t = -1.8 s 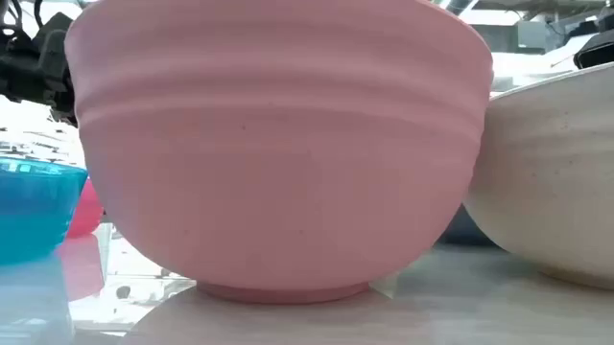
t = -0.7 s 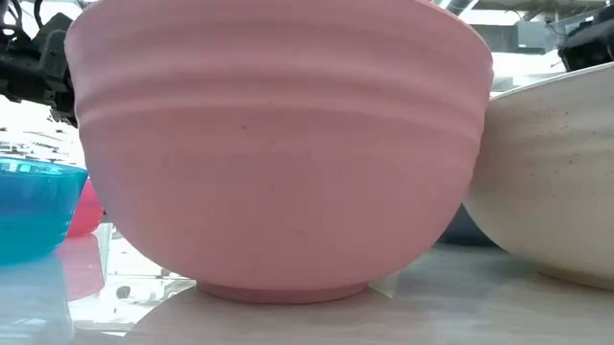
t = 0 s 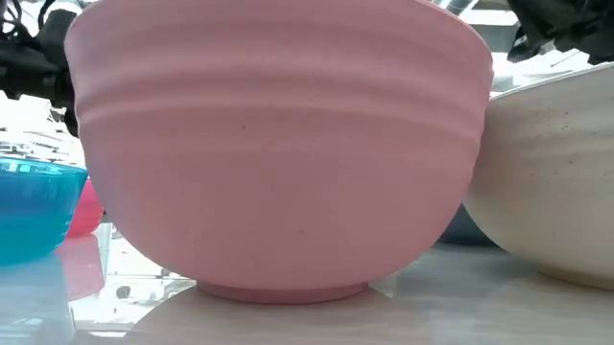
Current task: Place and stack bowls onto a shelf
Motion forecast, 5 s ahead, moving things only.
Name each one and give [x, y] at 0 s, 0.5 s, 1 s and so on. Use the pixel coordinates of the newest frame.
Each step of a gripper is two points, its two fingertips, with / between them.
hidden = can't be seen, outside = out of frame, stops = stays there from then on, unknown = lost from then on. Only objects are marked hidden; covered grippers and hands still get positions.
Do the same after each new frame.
left gripper: [106, 134]/[149, 125] [120, 101]/[168, 96] [134, 67]/[182, 67] outside outside outside outside outside outside outside outside
right gripper: [509, 60]/[590, 63] [513, 52]/[587, 52] [515, 59]/[576, 43] [499, 78]/[548, 59] [486, 98]/[523, 79] [482, 129]/[511, 118] [479, 160]/[499, 157] outside outside outside outside

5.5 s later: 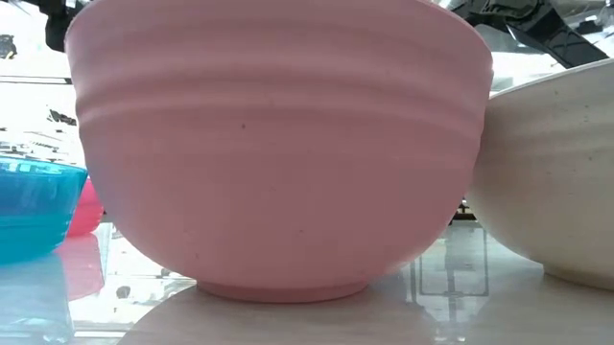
left gripper: outside outside outside outside outside outside [71, 115]/[125, 110] [62, 165]/[92, 154] [55, 196]/[77, 183] [59, 199]/[80, 187] [64, 203]/[80, 195]

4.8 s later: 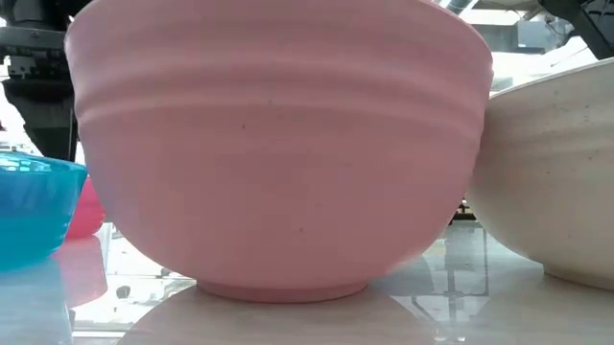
translucent red bowl: [65, 204] [69, 203] [91, 196] [117, 188] hidden hidden hidden hidden hidden hidden hidden
left gripper: [65, 192]/[86, 182] [73, 207]/[84, 200] [104, 195]/[113, 191] [129, 182]/[139, 178] outside outside outside outside outside outside outside

